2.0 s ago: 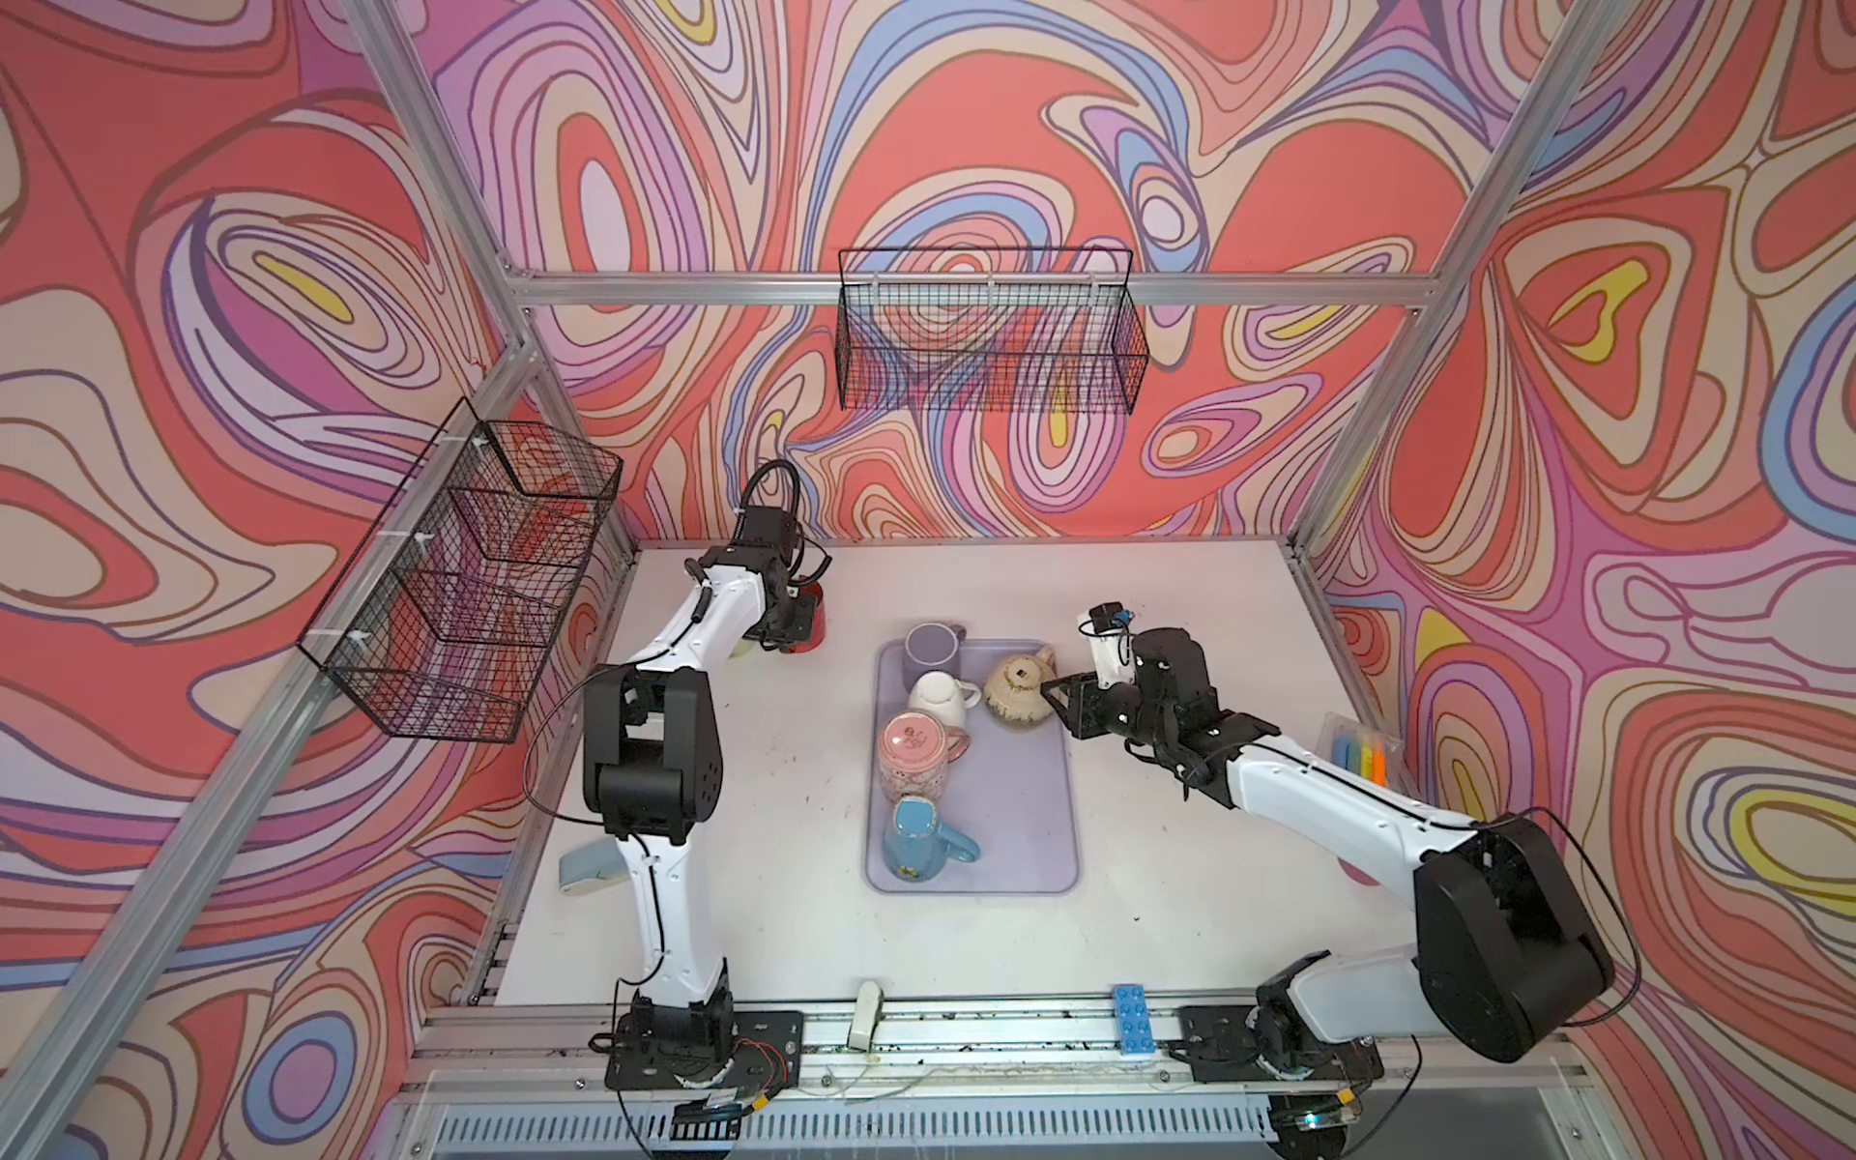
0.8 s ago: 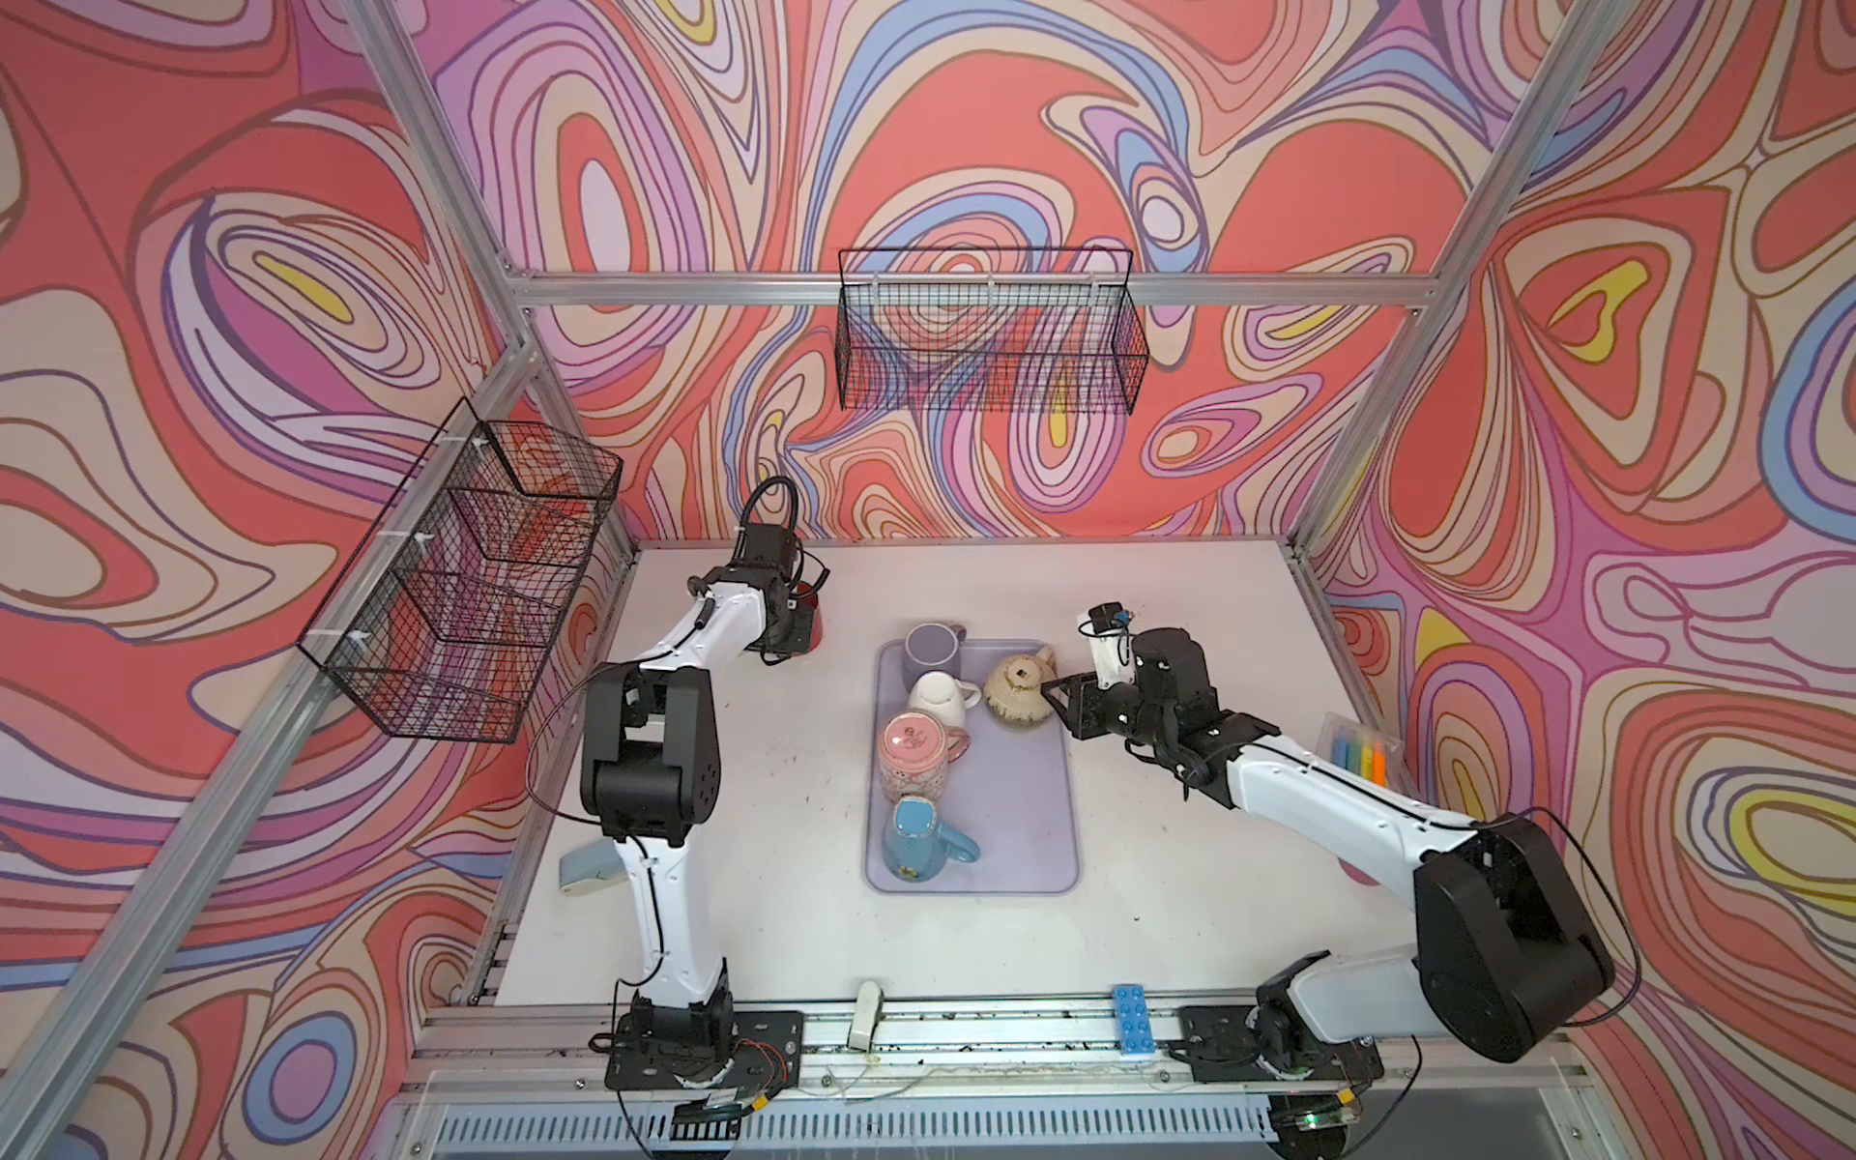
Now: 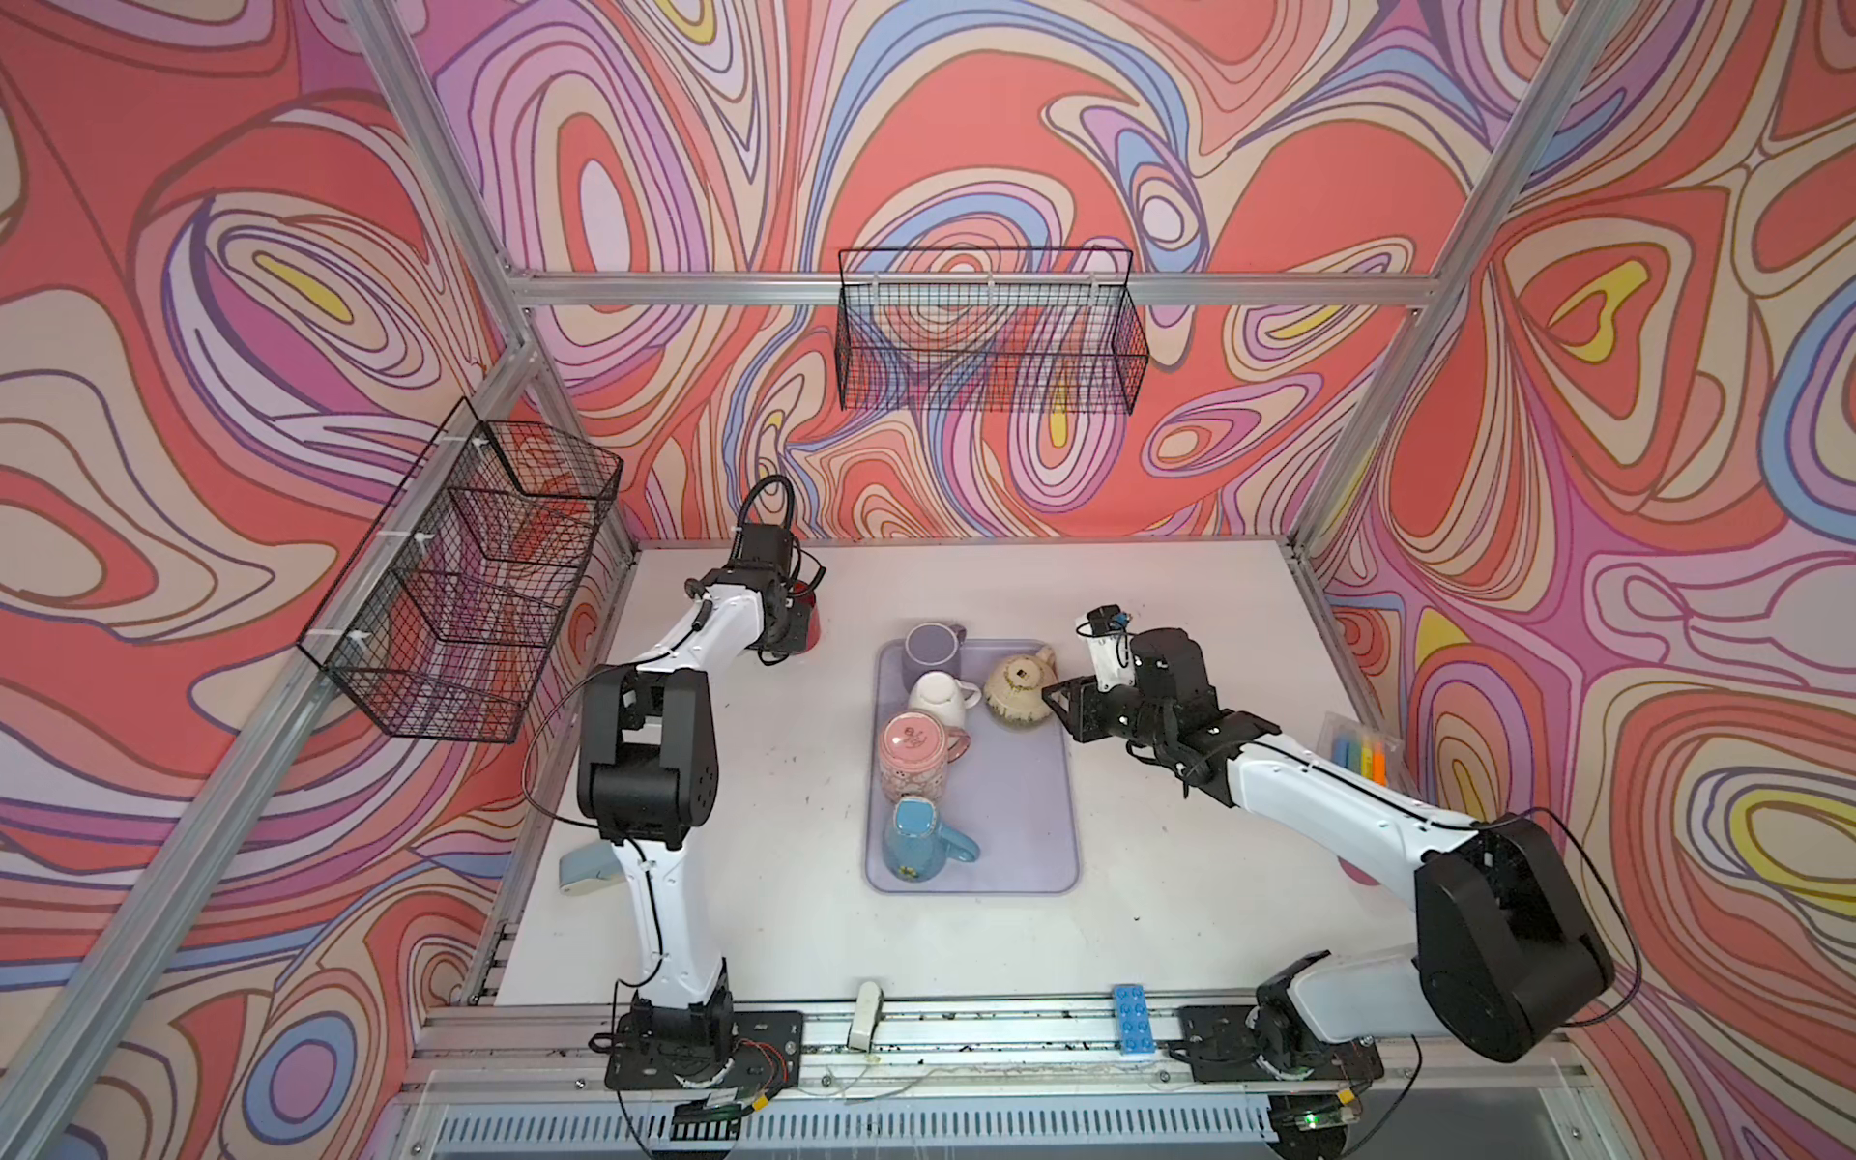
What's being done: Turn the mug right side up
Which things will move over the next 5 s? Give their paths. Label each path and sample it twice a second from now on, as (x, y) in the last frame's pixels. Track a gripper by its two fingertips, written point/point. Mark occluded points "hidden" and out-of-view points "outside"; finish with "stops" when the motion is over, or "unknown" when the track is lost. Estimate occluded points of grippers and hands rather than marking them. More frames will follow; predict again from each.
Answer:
blue floral mug: (919, 838) (919, 838) (919, 838) (919, 838) (920, 838) (927, 837) (956, 829) (984, 820) stops
robot's left gripper: (768, 633)/(786, 635) (760, 614)/(782, 616) (763, 594)/(789, 595) (822, 773)/(832, 774) (856, 846)/(861, 846) (893, 831)/(896, 831) (931, 830)/(934, 830) (957, 806)/(960, 807) (943, 818)/(975, 828) (953, 844)/(988, 855) (957, 830)/(987, 837)
robot's right gripper: (1044, 692)/(1060, 689) (1043, 686)/(1060, 682) (1027, 710)/(1044, 702) (989, 797)/(1004, 785) (967, 837)/(981, 825) (962, 858)/(976, 847) (981, 852)/(996, 843) (1016, 834)/(1032, 828) (1077, 741)/(1095, 739) (1084, 727)/(1102, 725) (1087, 717)/(1103, 716)

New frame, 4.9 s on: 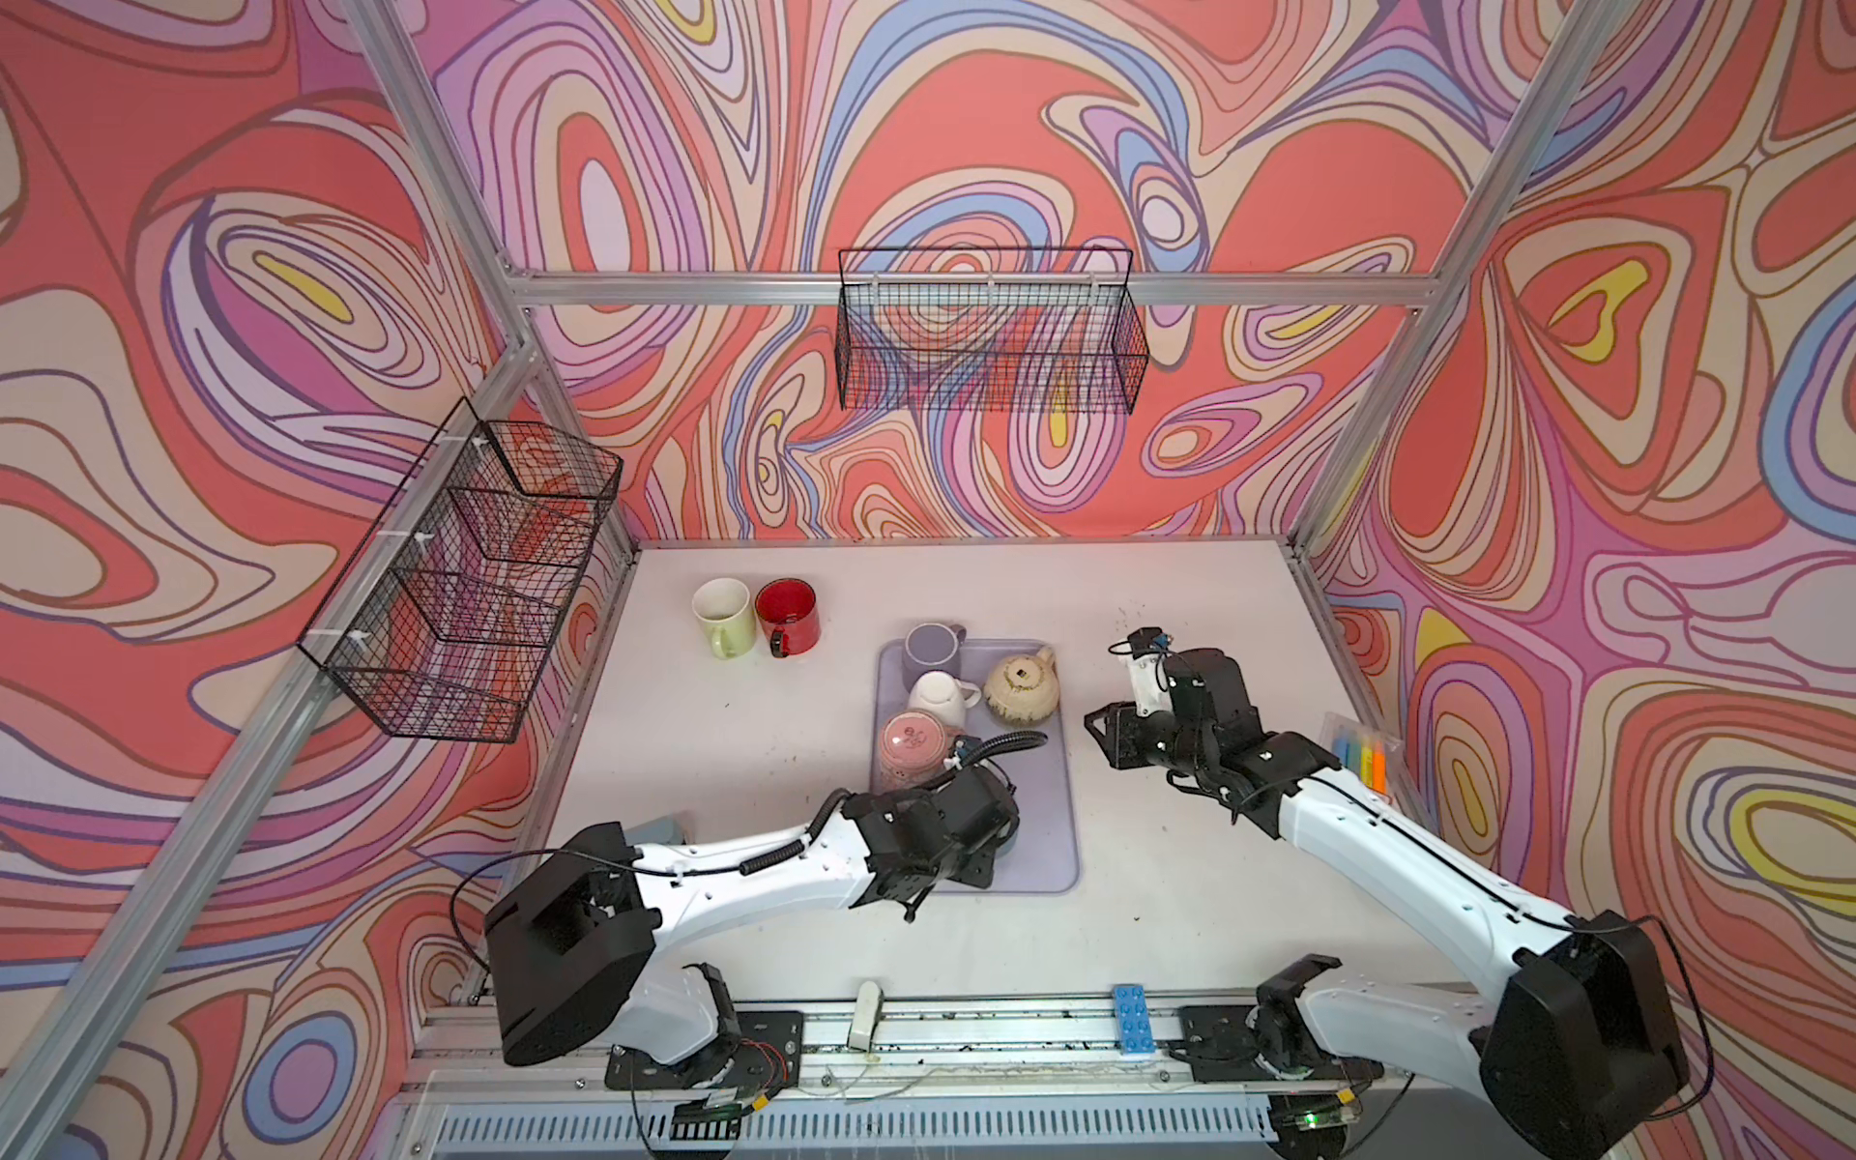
blue floral mug: (989, 818) hidden hidden hidden hidden hidden (1003, 696) (1016, 641) (1053, 599) (1068, 587) (1069, 584)
robot's left gripper: (958, 834)/(989, 842) (961, 827)/(979, 831) (973, 823)/(983, 825) (963, 816)/(985, 822) (964, 810)/(973, 813) (975, 801)/(985, 806) (992, 740)/(1002, 743) (996, 670)/(1005, 673) (1033, 622)/(1040, 626) (1045, 620)/(1051, 623) (1047, 618)/(1053, 621)
robot's right gripper: (1087, 720)/(1103, 719) (1091, 715)/(1107, 714) (1093, 719)/(1109, 718) (1096, 722)/(1111, 721) (1096, 722)/(1111, 721) (1098, 725)/(1113, 724) (1129, 720)/(1143, 721) (1107, 723)/(1118, 720) (1097, 697)/(1100, 690) (1067, 676)/(1066, 667) (1068, 652)/(1066, 643)

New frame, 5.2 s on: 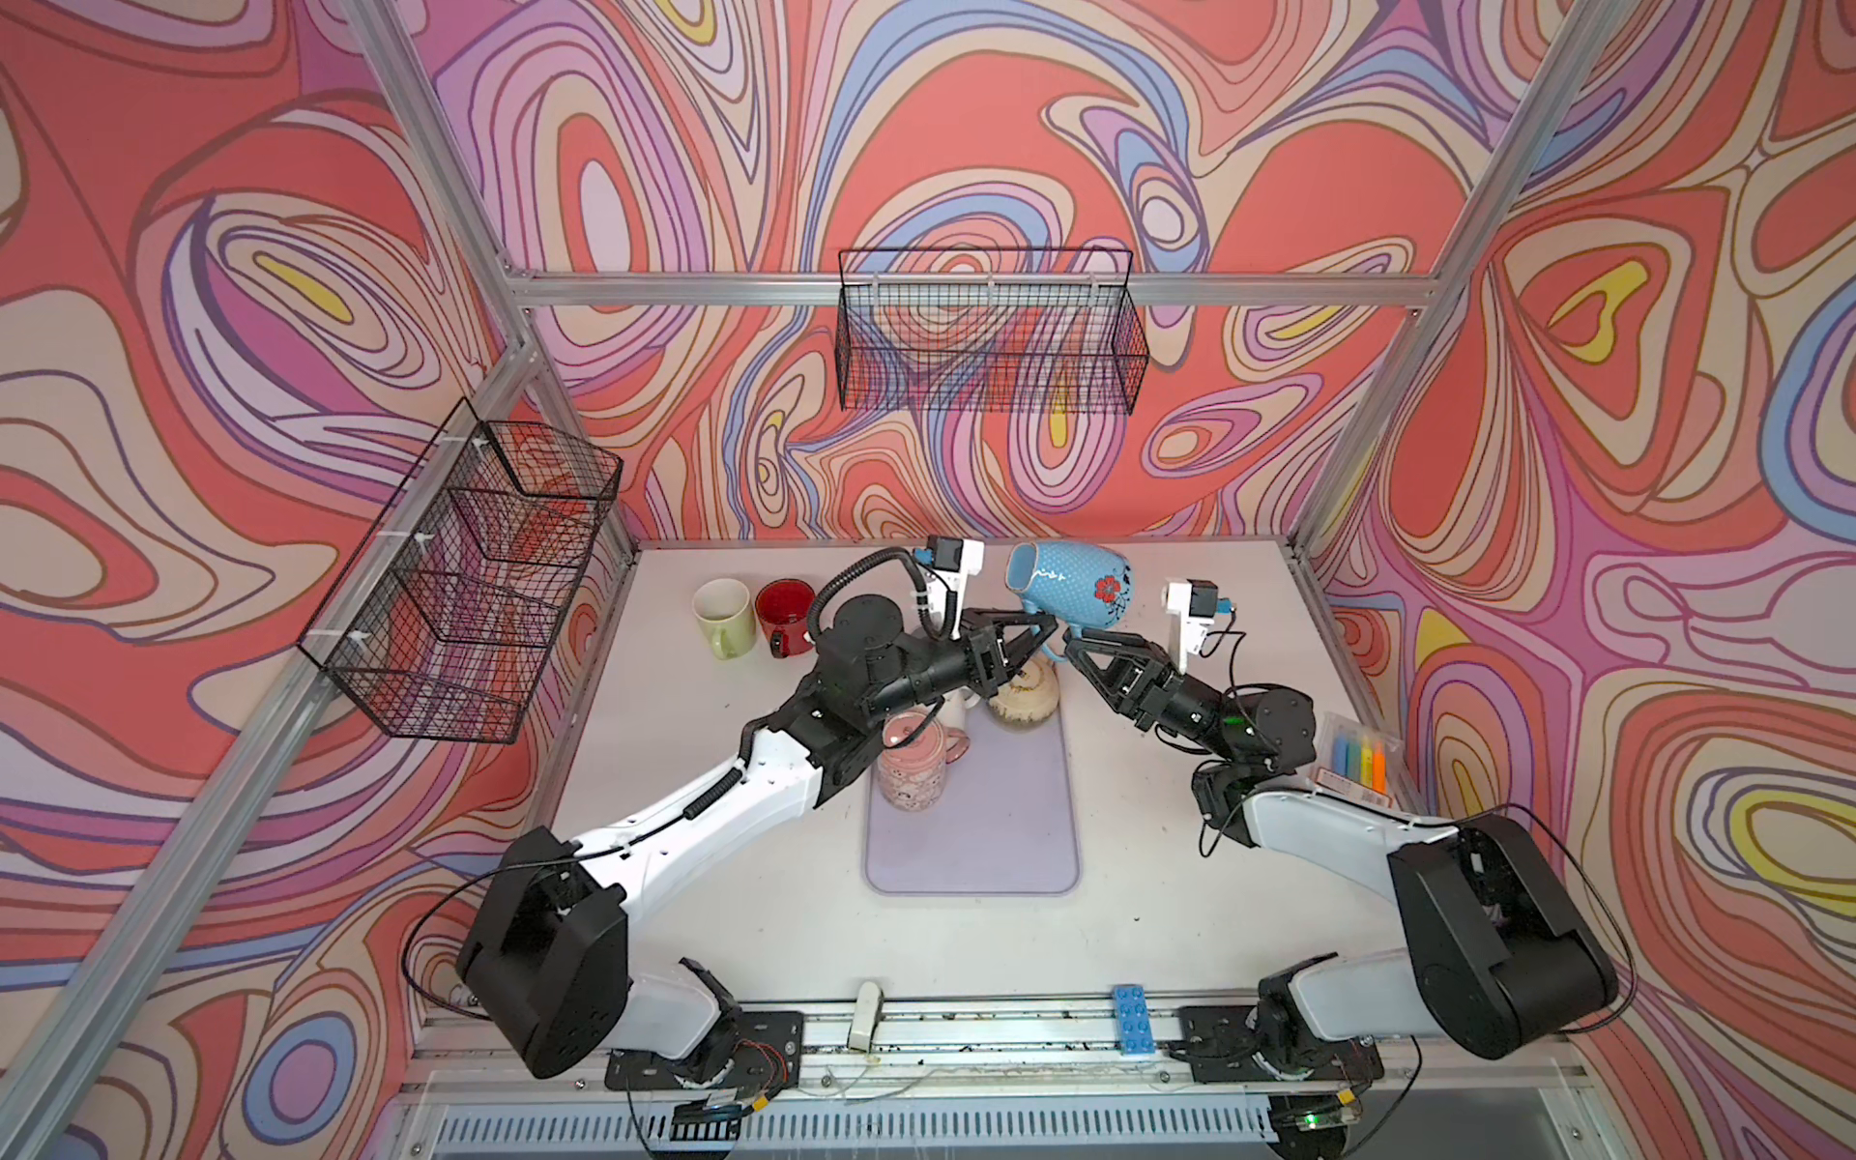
blue floral mug: (1070, 583) (1070, 583) (1063, 590) (1052, 601) (1052, 601) (1069, 592) (1118, 588) (1154, 594) stops
robot's left gripper: (1049, 620)/(1055, 623) (1048, 620)/(1054, 623) (1043, 623)/(1051, 626) (1009, 626)/(1036, 633) (987, 634)/(1020, 642) (956, 636)/(992, 645) (878, 636)/(923, 649) (834, 694)/(879, 714) (830, 710)/(873, 731) stops
robot's right gripper: (1069, 643)/(1066, 633) (1066, 635)/(1065, 632) (1061, 638)/(1060, 636) (1057, 650)/(1058, 649) (1060, 650)/(1063, 649) (1087, 634)/(1093, 633) (1131, 625)/(1140, 624) (1168, 609)/(1177, 607) (1171, 617)/(1179, 615) stops

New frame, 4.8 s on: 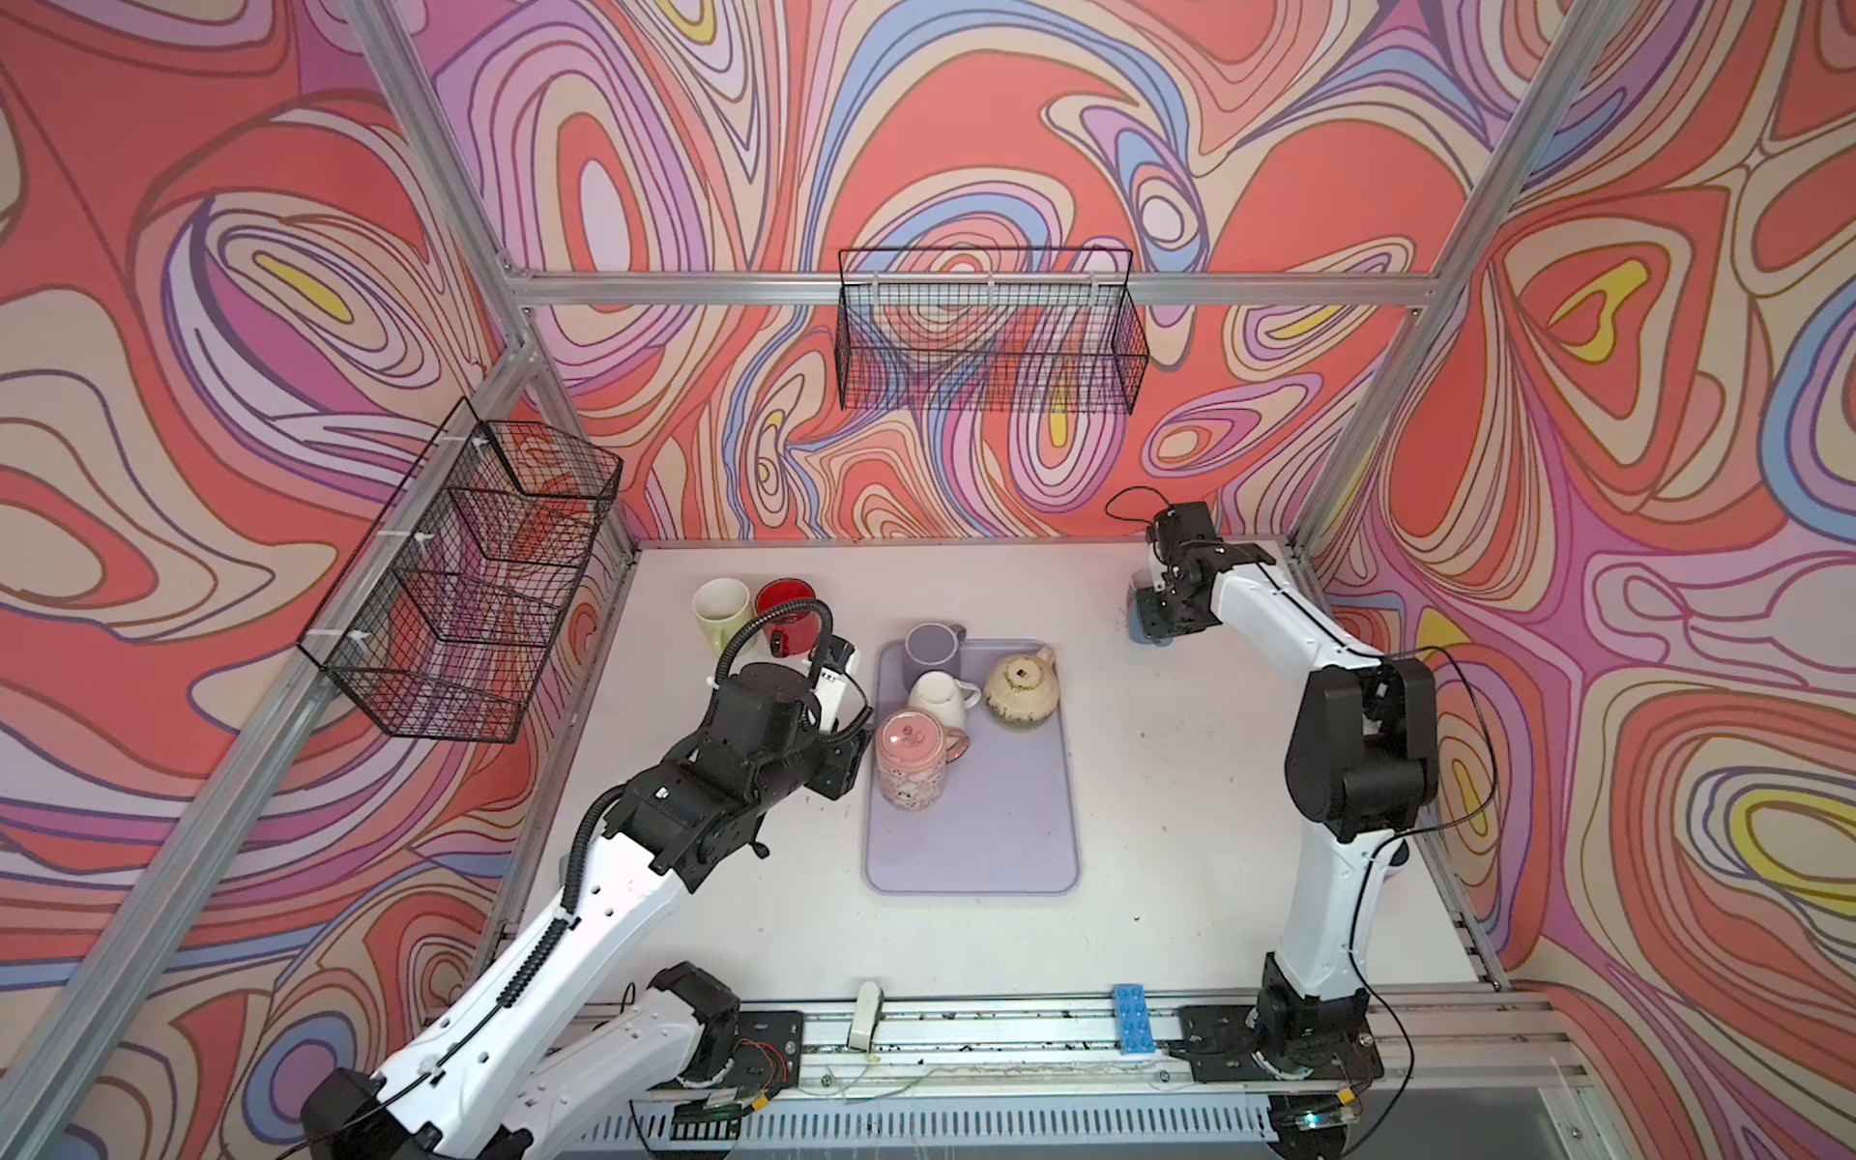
robot's left gripper: (828, 710)/(871, 730) (827, 709)/(870, 729) (828, 710)/(870, 729) (828, 710)/(870, 729) (828, 710)/(870, 729) (828, 709)/(870, 729) (827, 708)/(870, 728) (828, 710)/(870, 728) (840, 743)/(866, 746) (855, 755)/(875, 753) (864, 753)/(883, 751)
robot's right gripper: (1163, 622)/(1170, 621) (1161, 623)/(1169, 622) (1158, 623)/(1166, 621) (1158, 626)/(1165, 624) (1157, 627)/(1164, 626) (1154, 627)/(1166, 625) (1154, 624)/(1171, 621) (1166, 576)/(1185, 573) (1033, 665)/(1047, 657) (962, 706)/(972, 698) (952, 722)/(961, 714)

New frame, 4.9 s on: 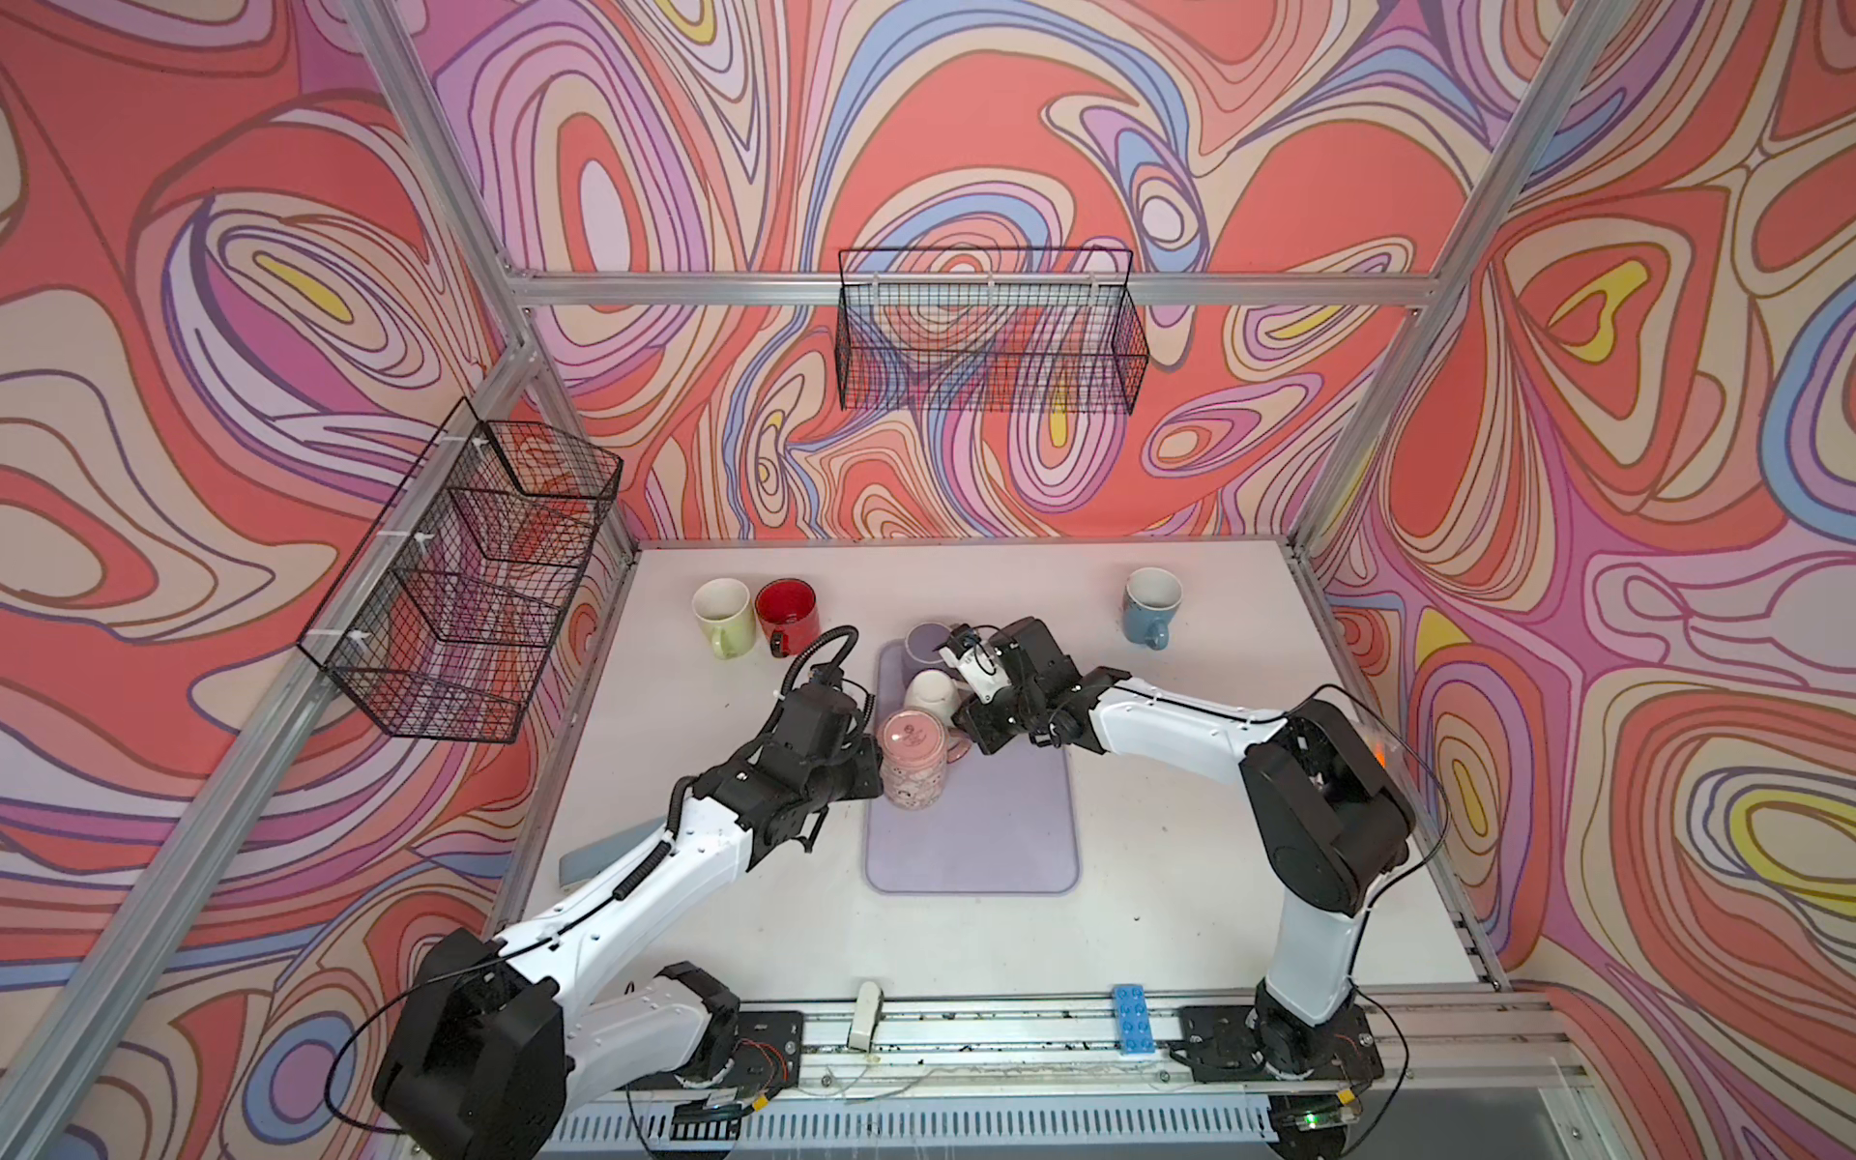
pink patterned mug: (916, 757) (931, 763) (945, 765) (955, 766) (957, 766) (960, 769) stops
robot's left gripper: (862, 756)/(881, 754) (871, 749)/(890, 747) (887, 739)/(905, 737) (903, 726)/(921, 725) (887, 747)/(906, 747) (904, 761)/(922, 761) (922, 742)/(939, 742) (904, 725)/(932, 726) (903, 785)/(947, 795) (931, 789)/(976, 800) (942, 784)/(983, 796)
robot's right gripper: (953, 721)/(963, 714) (961, 742)/(970, 735) (986, 761)/(997, 754) (1021, 777)/(1033, 766) (1017, 777)/(1029, 768) (997, 796)/(1008, 788) (968, 814)/(978, 809) (994, 783)/(1006, 778) (1072, 717)/(1087, 714) (1085, 712)/(1099, 709) (1093, 718)/(1108, 716)

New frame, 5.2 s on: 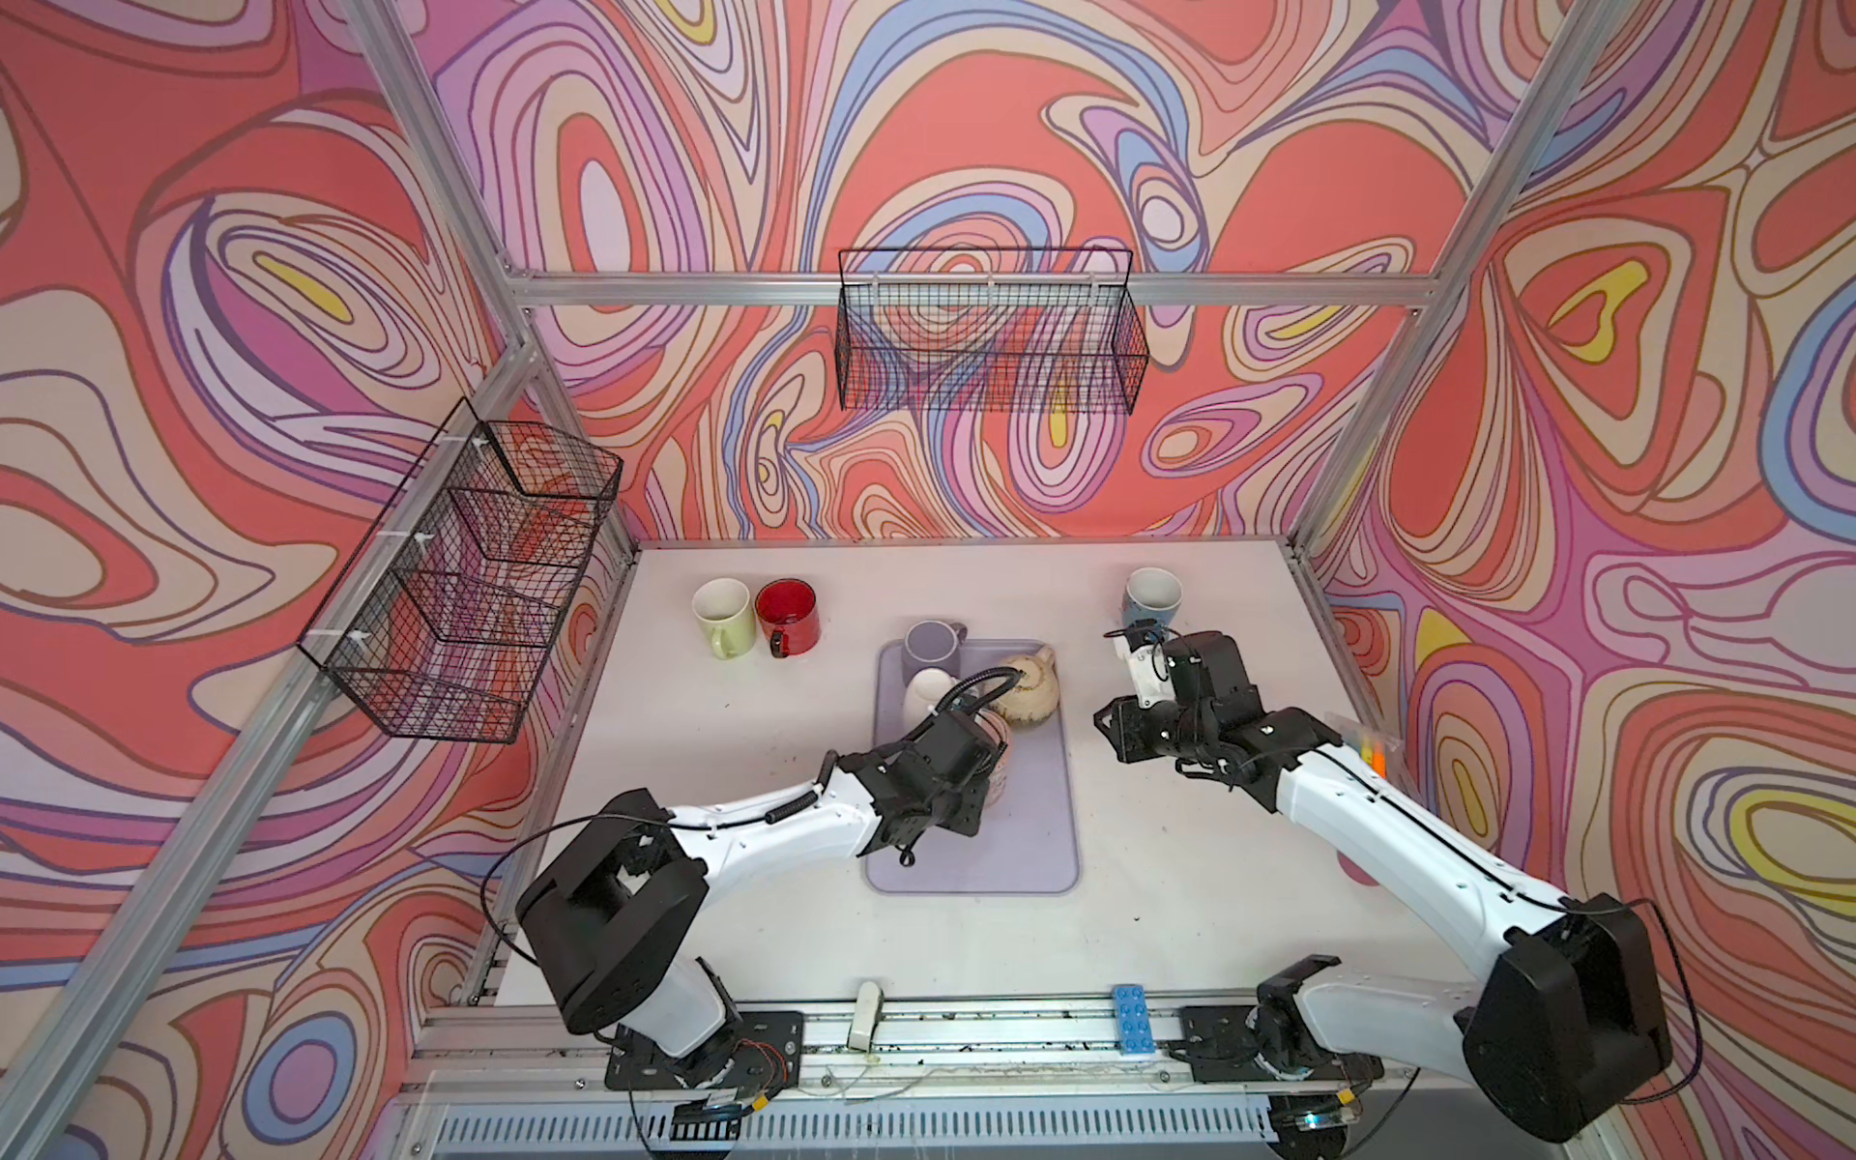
pink patterned mug: (974, 766) (974, 760) (974, 757) (990, 726) (1000, 652) (1039, 606) (1052, 595) (1055, 592) (1055, 586) (1048, 590) (1035, 600)
robot's left gripper: (950, 784)/(978, 793) (960, 786)/(966, 788) (959, 789)/(969, 793) (979, 768)/(989, 772) (981, 695)/(990, 699) (1022, 650)/(1029, 656) (1034, 643)/(1041, 649) (1038, 639)/(1045, 644) (1039, 634)/(1045, 640) (1031, 637)/(1037, 642) (1013, 645)/(1034, 654)
robot's right gripper: (1096, 719)/(1111, 717) (1098, 721)/(1113, 719) (1102, 725)/(1116, 723) (1108, 721)/(1122, 720) (1105, 719)/(1116, 716) (1086, 724)/(1091, 718) (1077, 680)/(1074, 672) (1062, 667)/(1055, 655) (1055, 649)/(1052, 644) stops

